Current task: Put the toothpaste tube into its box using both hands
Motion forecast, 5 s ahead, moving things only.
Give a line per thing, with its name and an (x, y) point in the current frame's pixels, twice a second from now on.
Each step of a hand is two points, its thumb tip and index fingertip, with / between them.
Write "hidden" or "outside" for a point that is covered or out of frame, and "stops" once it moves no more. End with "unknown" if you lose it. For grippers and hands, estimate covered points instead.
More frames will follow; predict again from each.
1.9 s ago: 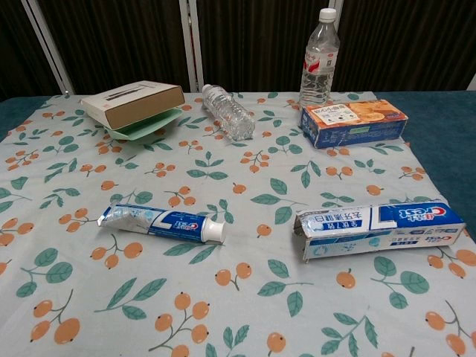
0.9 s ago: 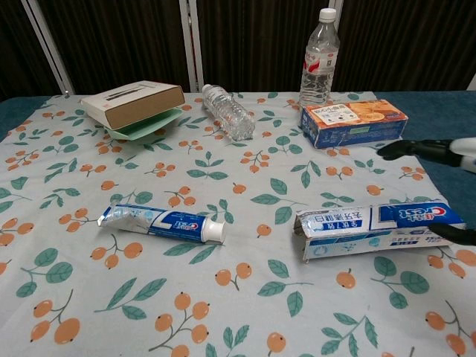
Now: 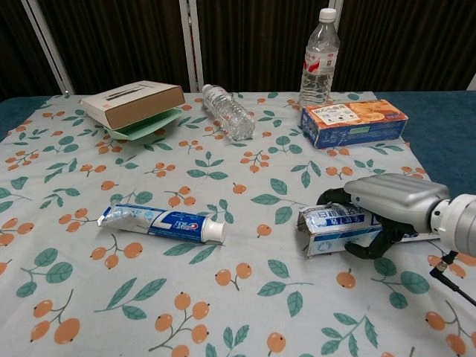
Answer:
blue and white toothpaste tube: (162, 224) (162, 224) (162, 224) (162, 224) (162, 224) (160, 226) (152, 219) (132, 115) (143, 75) (158, 75) (186, 75)
Crest toothpaste box: (382, 225) (388, 225) (395, 191) (419, 170) (438, 160) (446, 160) (452, 155) (440, 151) (402, 150) (385, 133) (378, 118)
left robot hand: outside outside (0, 205)/(65, 152) (108, 216)/(155, 170) (135, 229)/(171, 193) (139, 237)/(166, 210) (135, 227)/(152, 205) (112, 125)/(132, 99) (120, 86)/(139, 57) (137, 85)/(155, 57) (164, 83)/(182, 57)
right robot hand: (346, 246)/(318, 203) (345, 238)/(325, 197) (350, 202)/(332, 158) (376, 178)/(361, 134) (397, 166)/(383, 123) (406, 166)/(392, 122) (414, 160)/(399, 116) (398, 158)/(384, 110) (352, 157)/(339, 108) (331, 135)/(324, 86) (322, 115)/(319, 66)

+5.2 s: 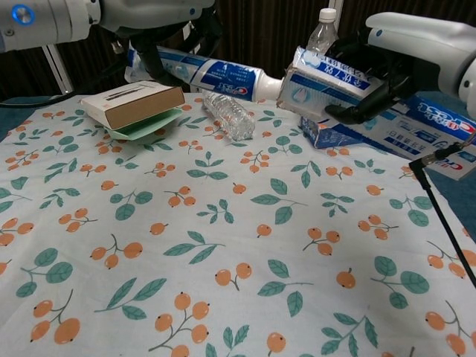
blue and white toothpaste tube: (205, 74) (225, 59) (257, 44) (279, 20) (290, 6) hidden hidden hidden hidden hidden hidden
Crest toothpaste box: (380, 113) (384, 108) (385, 104) (393, 91) (400, 79) (397, 74) (389, 77) (398, 68) (434, 60) (472, 82) (461, 124)
left robot hand: (181, 83)/(199, 57) (203, 65)/(221, 39) (234, 54)/(251, 25) (259, 31)/(276, 7) (271, 15)/(286, 0) outside outside outside outside (51, 34)/(71, 0) outside
right robot hand: (326, 109)/(324, 60) (332, 103)/(331, 51) (335, 97)/(338, 44) (347, 71)/(362, 18) (361, 33)/(387, 0) (365, 8)/(397, 0) (365, 4)/(398, 0) (368, 2)/(402, 0) outside outside outside

